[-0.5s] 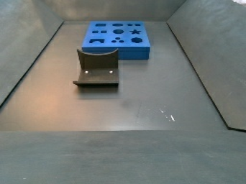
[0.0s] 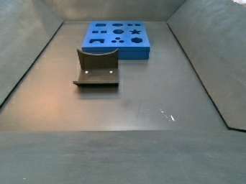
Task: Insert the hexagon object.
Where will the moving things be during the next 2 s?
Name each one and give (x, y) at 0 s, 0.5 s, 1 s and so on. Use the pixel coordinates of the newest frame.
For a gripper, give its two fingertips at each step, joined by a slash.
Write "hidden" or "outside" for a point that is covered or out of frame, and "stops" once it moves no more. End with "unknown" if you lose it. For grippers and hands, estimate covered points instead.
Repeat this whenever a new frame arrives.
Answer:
green hexagonal peg: hidden (141, 5) (140, 22) (137, 25) (141, 28)
robot gripper: outside outside (133, 17)/(148, 20) (131, 20)/(145, 23) (135, 24)/(148, 27)

